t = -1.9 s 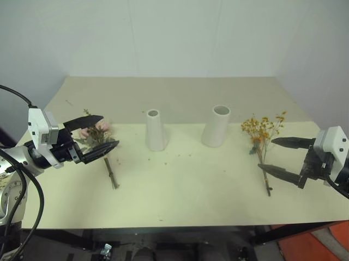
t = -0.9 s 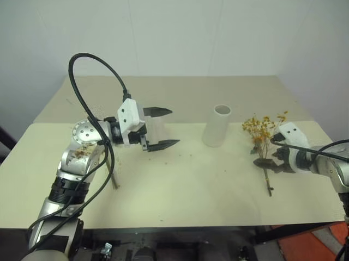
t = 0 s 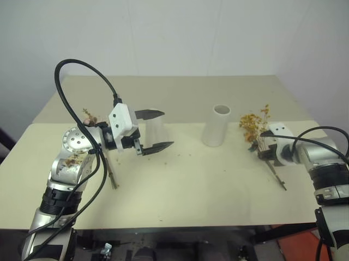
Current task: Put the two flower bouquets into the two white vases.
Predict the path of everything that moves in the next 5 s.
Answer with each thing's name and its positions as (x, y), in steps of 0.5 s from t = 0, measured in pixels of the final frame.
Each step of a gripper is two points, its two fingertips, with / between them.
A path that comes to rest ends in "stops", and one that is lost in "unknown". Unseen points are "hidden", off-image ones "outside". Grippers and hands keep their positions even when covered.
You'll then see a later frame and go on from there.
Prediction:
yellow flower bouquet: (261, 138) (290, 72) (298, 30) (274, 44) (250, 58) (237, 72) (232, 87) (233, 88) (237, 89) (239, 88) (240, 88)
left gripper: (165, 113)/(174, 142) (165, 111)/(175, 138) (164, 109)/(175, 135) (163, 110)/(175, 135) (162, 110)/(175, 134) (162, 110)/(174, 134) (161, 111)/(173, 135) (136, 124)/(158, 139) (104, 140)/(134, 145) (98, 146)/(121, 145) (98, 149)/(115, 145)
right gripper: (261, 147)/(258, 154) (275, 85)/(272, 86) (272, 47)/(268, 46) (253, 63)/(245, 63) (234, 78)/(223, 80) (228, 91)/(213, 96) (231, 102)/(211, 111) (222, 119)/(208, 135) (211, 133)/(202, 157) (202, 133)/(195, 158) (197, 132)/(191, 158)

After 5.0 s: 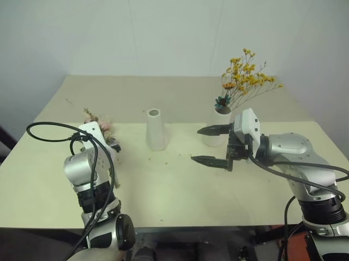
pink rose bouquet: (99, 142) (100, 141) (67, 69) (62, 21) (91, 21) (109, 26) (119, 30) (129, 33) (139, 41) (149, 51) (153, 62)
left gripper: (98, 149)/(115, 145) (103, 149)/(109, 148) (76, 91)/(82, 90) (73, 37)/(78, 36) (103, 40)/(106, 39) (121, 49)/(125, 48) (130, 53)/(134, 53) (138, 59)/(142, 58) (147, 71)/(150, 71) (153, 83)/(156, 84) (154, 92)/(157, 94)
right gripper: (197, 132)/(191, 158) (198, 132)/(191, 157) (200, 130)/(192, 153) (206, 128)/(194, 149) (213, 129)/(199, 149) (216, 129)/(200, 150) (217, 132)/(202, 153) (220, 133)/(204, 153) stops

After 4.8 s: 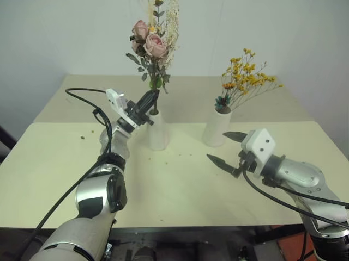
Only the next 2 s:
pink rose bouquet: (154, 58) (154, 69) (158, 78) stops
left gripper: (155, 89)/(159, 91) (149, 93)/(159, 97) (135, 93)/(156, 103) (106, 106)/(123, 120) (81, 115)/(100, 135)
right gripper: (222, 134)/(206, 154) (221, 134)/(205, 154) (223, 133)/(207, 152) (240, 134)/(222, 153) (288, 136)/(270, 156)

